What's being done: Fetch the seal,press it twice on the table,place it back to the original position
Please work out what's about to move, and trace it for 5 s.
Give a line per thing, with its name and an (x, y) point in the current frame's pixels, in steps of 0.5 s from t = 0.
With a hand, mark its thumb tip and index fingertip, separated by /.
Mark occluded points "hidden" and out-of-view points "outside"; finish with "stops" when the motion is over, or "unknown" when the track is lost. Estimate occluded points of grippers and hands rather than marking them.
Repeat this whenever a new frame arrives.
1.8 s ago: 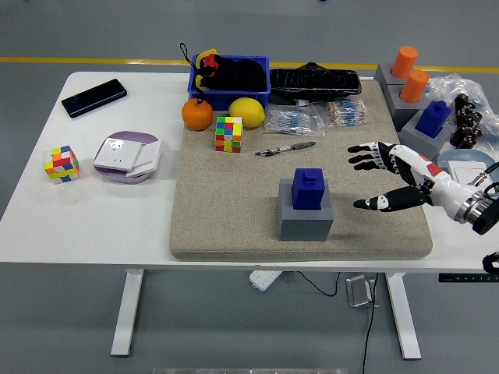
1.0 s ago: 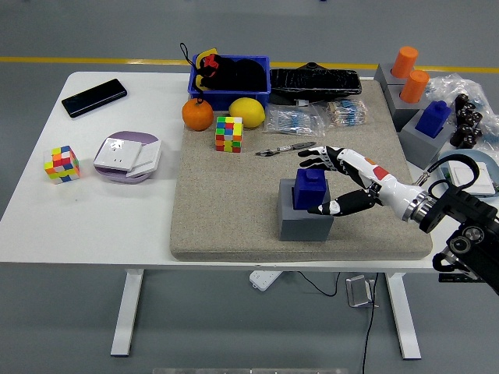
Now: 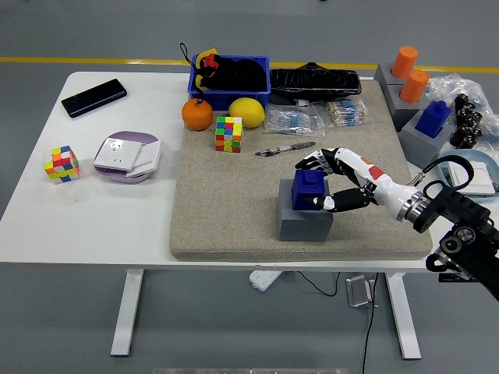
blue block-shaped seal: (308, 189) (306, 186) (331, 153) (367, 161) (373, 183) (370, 196) (352, 176) (320, 170) (305, 182) (304, 185) (305, 186)
black and white robot hand: (306, 200)/(296, 166) (301, 194)/(292, 165) (327, 163)/(317, 132) (362, 168)/(360, 140) (368, 187)/(367, 161) (365, 199)/(364, 174) (348, 182)/(346, 155) (317, 179)/(313, 148) (302, 189)/(298, 161) (301, 193)/(295, 164) (303, 193)/(298, 165)

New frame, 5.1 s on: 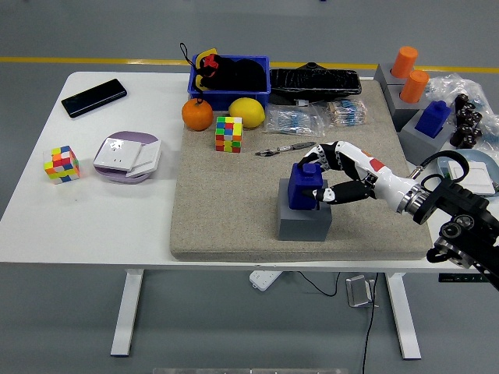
black and white robot hand: (304, 192)/(299, 164) (306, 192)/(300, 164) (307, 193)/(302, 166) (307, 197)/(302, 169) (307, 197)/(297, 158) (307, 202)/(295, 153) (315, 190)/(308, 140) (374, 156)/(375, 121) (440, 135)/(445, 111) (478, 142)/(489, 125) outside

